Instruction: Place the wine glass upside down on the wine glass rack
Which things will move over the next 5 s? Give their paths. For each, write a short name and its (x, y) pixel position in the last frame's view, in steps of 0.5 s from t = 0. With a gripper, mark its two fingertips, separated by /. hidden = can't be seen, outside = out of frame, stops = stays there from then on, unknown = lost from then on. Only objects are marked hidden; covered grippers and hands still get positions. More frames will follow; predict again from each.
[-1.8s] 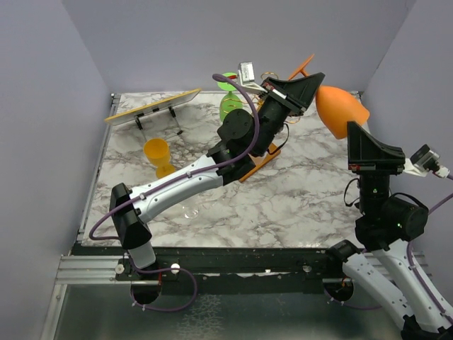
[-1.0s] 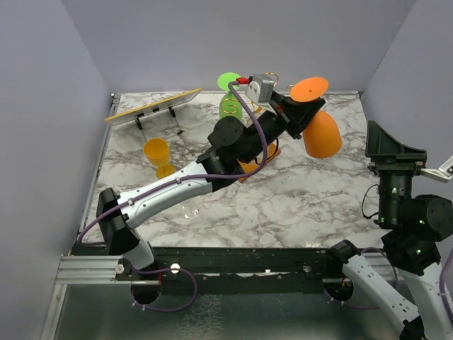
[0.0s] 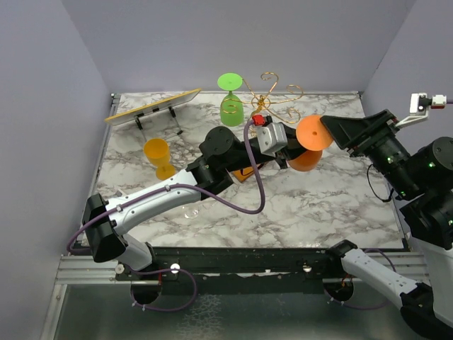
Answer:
orange wine glass: (307, 149) (319, 143) (322, 124) (321, 103) (308, 95) (296, 88) (285, 93) (285, 103) (294, 106) (304, 110) (309, 111)
robot's left gripper: (323, 137)/(323, 137) (322, 133)/(325, 146) (293, 114)/(311, 148) (227, 114)/(257, 128) (199, 128)/(230, 135) (201, 135)/(232, 142) (204, 136)/(234, 143) stops
robot's right gripper: (322, 116)/(328, 118) (321, 119)/(322, 119) (344, 104)/(344, 104) (316, 77)/(317, 77) (307, 52)/(307, 52) (290, 55)/(290, 56) (279, 69)/(279, 69) (277, 78)/(277, 78) (289, 78)/(289, 78) (297, 84)/(298, 84) (308, 81)/(308, 81)

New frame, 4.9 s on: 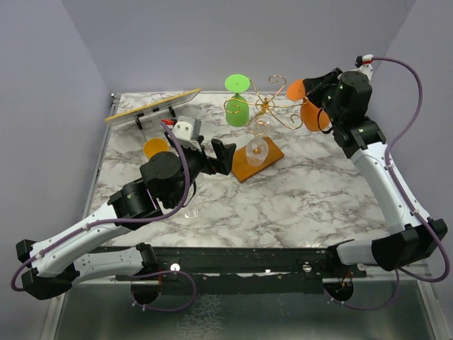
orange wine glass: (311, 110) (303, 111) (288, 113) (285, 113) (290, 114) stops
clear wine glass: (187, 197) (187, 197) (187, 197) (187, 197) (187, 197) (187, 197) (187, 197) (201, 197) (233, 195) (257, 190) (273, 183)
robot's left gripper: (205, 137)/(234, 144) (205, 137)/(234, 144) (204, 137)/(234, 144) (179, 142)/(210, 148) (182, 167)/(208, 169) (185, 188)/(199, 189) (194, 191)/(196, 192) (214, 198)/(214, 198) (243, 195)/(243, 195) (258, 193)/(258, 193) (279, 187)/(279, 187)
robot's right gripper: (307, 81)/(308, 81) (304, 80)/(304, 81) (303, 76)/(311, 82) (314, 75)/(325, 83) (319, 116)/(332, 123) (319, 125)/(332, 131) (318, 130)/(329, 136) (321, 134)/(330, 141) (313, 155)/(319, 163) (289, 181)/(291, 192) (286, 184)/(287, 193)

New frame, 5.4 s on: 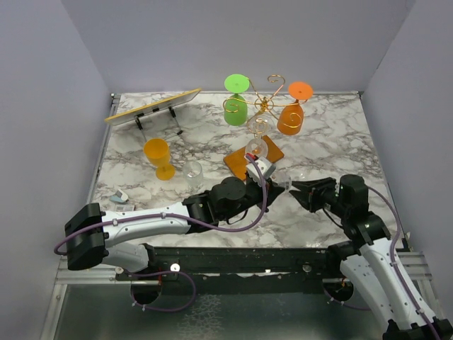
clear wine glass: (279, 181) (280, 181) (281, 181) (286, 177) (301, 162) (309, 145) (299, 140) (289, 137) (285, 137) (287, 136) (290, 135)
robot's left gripper: (284, 188)/(284, 188) (285, 189)/(286, 189) (287, 190)/(287, 190) (270, 185)/(287, 200) (256, 171)/(275, 192) (234, 136)/(262, 151) (217, 122)/(247, 132) (209, 120)/(238, 126) (209, 122)/(238, 128) (211, 124)/(239, 130) (212, 126)/(240, 132)
robot's right gripper: (292, 182)/(291, 190) (291, 178)/(290, 186) (290, 178)/(289, 179) (293, 170)/(293, 171) (311, 150)/(312, 151) (320, 129)/(320, 129) (304, 126)/(304, 126) (290, 125)/(291, 125) (283, 129)/(283, 129) (287, 131)/(288, 131) (291, 129)/(292, 128)

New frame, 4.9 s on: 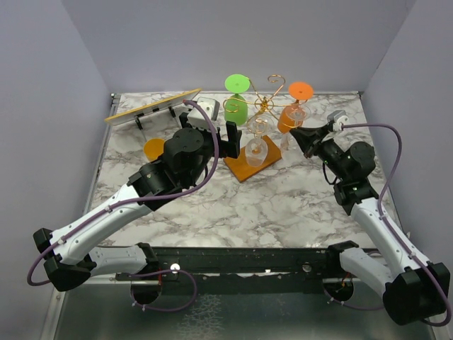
clear short-stemmed goblet: hidden hidden hidden (193, 175) hidden hidden hidden (222, 181) (238, 185) (255, 189) (265, 190)
robot's left gripper: (212, 125)/(240, 131) (213, 127)/(241, 134) (210, 127)/(239, 133) (197, 130)/(226, 134) (188, 162)/(209, 162) (196, 174)/(209, 174) (203, 174)/(203, 174) (223, 177)/(223, 177) (245, 186)/(245, 186) (259, 185)/(259, 185) (268, 187)/(269, 187)
robot's right gripper: (293, 128)/(294, 127) (287, 131)/(294, 127) (286, 130)/(303, 122) (295, 138)/(313, 132) (301, 147)/(317, 143) (301, 149)/(315, 147) (301, 150)/(314, 149) (304, 162)/(315, 171) (287, 177)/(292, 194) (286, 177)/(284, 200) (286, 178)/(283, 201)

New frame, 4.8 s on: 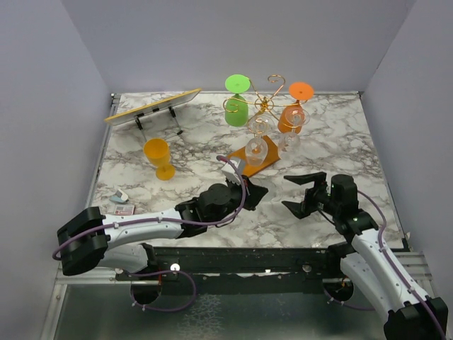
clear short-stemmed goblet: (262, 191) (272, 188) (279, 184) (280, 179) (284, 174) (293, 168) (303, 165) (303, 173) (301, 178) stops
robot's left gripper: (267, 188)/(267, 188) (274, 187)/(274, 187) (278, 183)/(278, 183) (278, 180)/(278, 180) (277, 180)/(277, 180) (267, 178)/(279, 181) (265, 177)/(283, 188) (277, 178)/(293, 199) (297, 180)/(311, 200) (299, 187)/(310, 202) (298, 185)/(310, 201)
robot's right gripper: (286, 177)/(283, 200) (285, 177)/(282, 200) (287, 172)/(283, 190) (290, 170)/(286, 185) (294, 165)/(293, 180) (306, 158)/(310, 171) (314, 145)/(324, 153) (308, 149)/(322, 147) (299, 161)/(310, 155) (296, 164)/(306, 157) (295, 165)/(305, 157)

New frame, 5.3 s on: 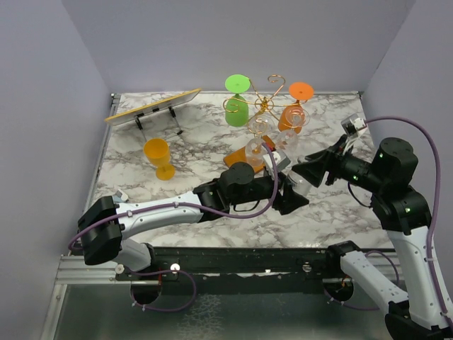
clear short-stemmed goblet: (299, 180) (294, 183) (282, 181) (236, 151) (221, 129) (229, 124) (236, 121) (239, 117) (238, 114) (233, 115) (229, 117)
robot's left gripper: (298, 185)/(309, 201) (294, 185)/(304, 202) (281, 187)/(291, 204) (231, 154)/(248, 165) (214, 136)/(231, 144) (226, 129)/(241, 140) (230, 126)/(244, 137) (234, 123)/(247, 134) (232, 118)/(246, 127) (226, 115)/(241, 123) (221, 119)/(236, 127)
robot's right gripper: (294, 165)/(303, 157) (292, 164)/(303, 156) (293, 154)/(308, 149) (305, 142)/(323, 140) stops

